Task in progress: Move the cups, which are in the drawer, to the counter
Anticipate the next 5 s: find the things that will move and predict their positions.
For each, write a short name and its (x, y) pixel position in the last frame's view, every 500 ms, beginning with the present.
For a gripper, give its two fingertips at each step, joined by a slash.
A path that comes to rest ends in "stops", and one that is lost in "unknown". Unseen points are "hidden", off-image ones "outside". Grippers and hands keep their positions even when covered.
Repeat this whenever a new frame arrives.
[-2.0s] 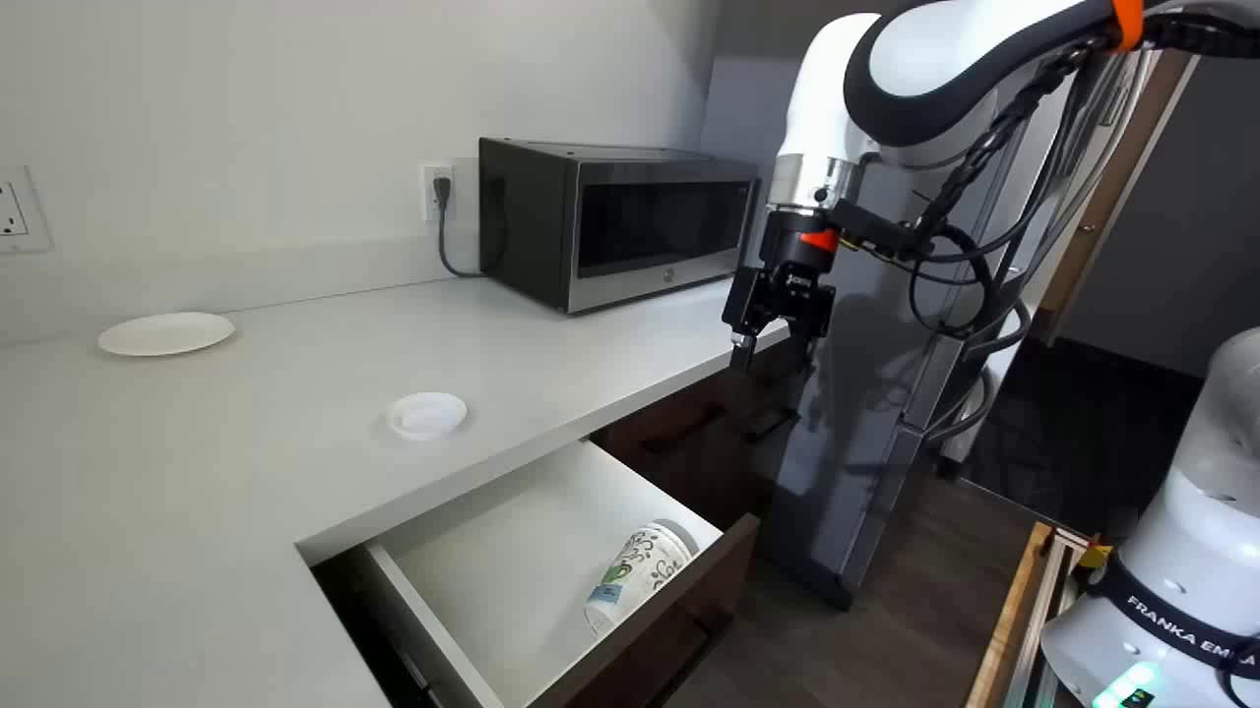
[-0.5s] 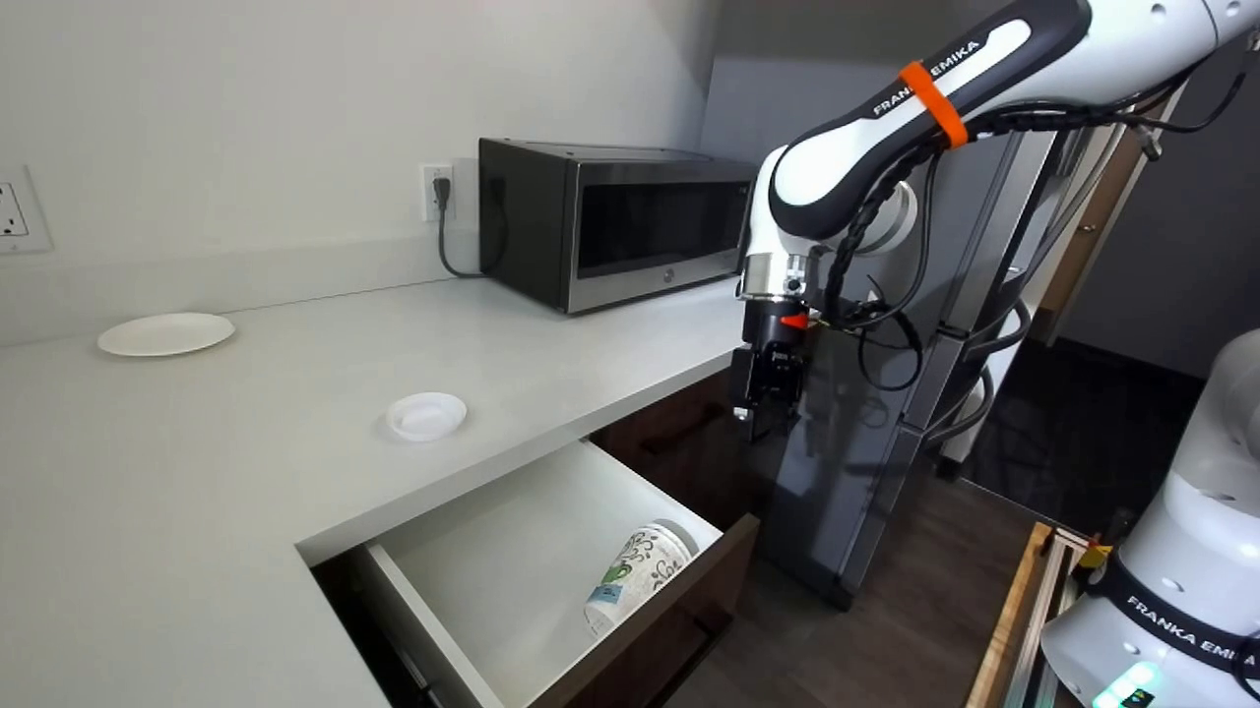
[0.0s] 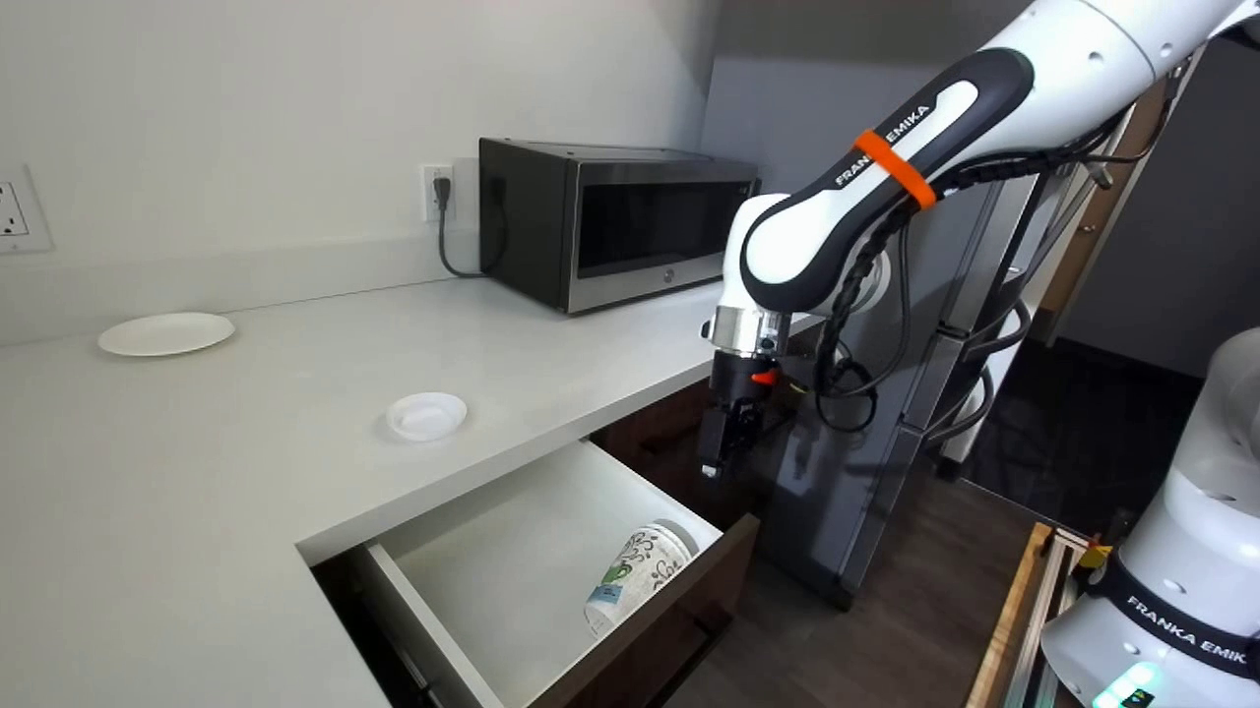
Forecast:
stacked patterned paper cups: (640, 574) (640, 574) (640, 574) (640, 574) (637, 576) (632, 578) (626, 566) (631, 500) (637, 358) (629, 268) (629, 257)
gripper: (737, 477)/(712, 494) (710, 501)/(688, 525) (671, 499)/(646, 511) (671, 517)/(642, 524) (664, 531)/(636, 538) (645, 552)/(633, 556) (624, 554)/(622, 555) (639, 490)/(638, 492) (641, 341)/(639, 343) (630, 264)/(627, 266) (637, 242)/(635, 244)

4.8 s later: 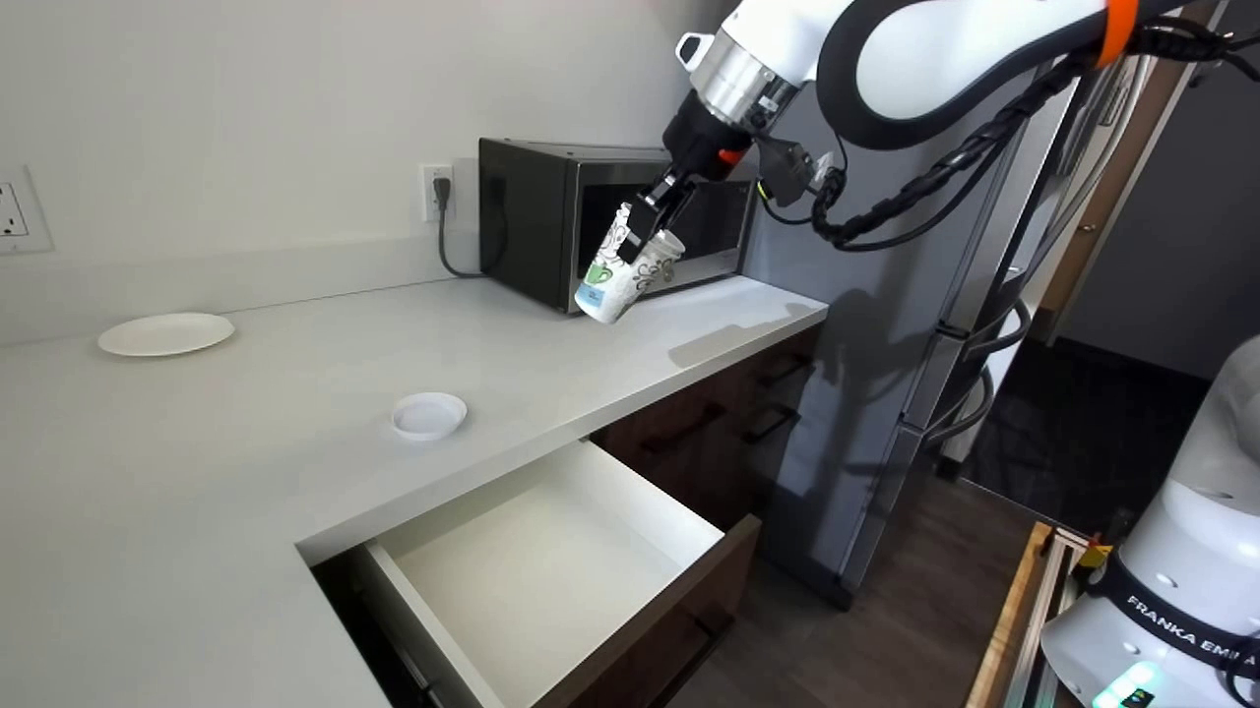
stacked patterned paper cups: (626, 265) (633, 243) (640, 262) (626, 290) (588, 321) (554, 324) (520, 326) (524, 331) (531, 334) stops
gripper: (627, 255)/(625, 257) (634, 229)/(632, 230) (621, 227)/(619, 228) (639, 276)/(637, 278) (578, 312)/(577, 315) (521, 304)/(520, 307) (514, 314)/(512, 317) (517, 321)/(516, 323) (523, 323)/(521, 326) stops

